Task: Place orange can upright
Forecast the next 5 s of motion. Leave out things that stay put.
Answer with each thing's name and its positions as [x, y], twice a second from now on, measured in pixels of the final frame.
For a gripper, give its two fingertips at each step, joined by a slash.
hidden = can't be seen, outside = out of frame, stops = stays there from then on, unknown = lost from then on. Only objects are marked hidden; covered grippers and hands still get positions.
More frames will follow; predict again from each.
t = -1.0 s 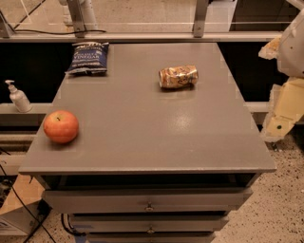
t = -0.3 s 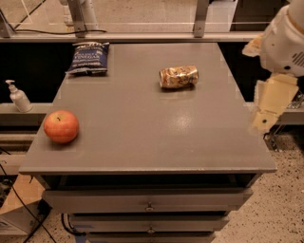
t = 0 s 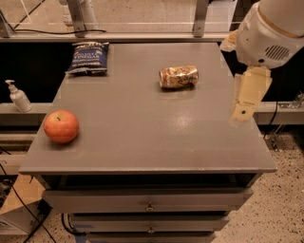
robot gripper: [236, 123]/[222, 48] [236, 124]/[223, 51] [225, 120]/[213, 52] [208, 109]/[197, 49] [196, 100]/[186, 45] [190, 102]/[181, 52] [182, 101]/[177, 56] [181, 100]/[177, 60] [178, 101]/[176, 64] [176, 96]/[176, 70] [175, 87]/[176, 67]

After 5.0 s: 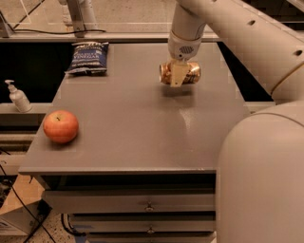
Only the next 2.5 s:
orange can: [180, 73] [184, 67] [191, 66] [199, 67] [203, 67] [202, 67]
robot gripper: [175, 87]/[176, 67] [177, 81]/[178, 62] [181, 76]/[183, 59] [188, 74]/[189, 57] [192, 73]/[193, 57] [191, 73]/[192, 57]

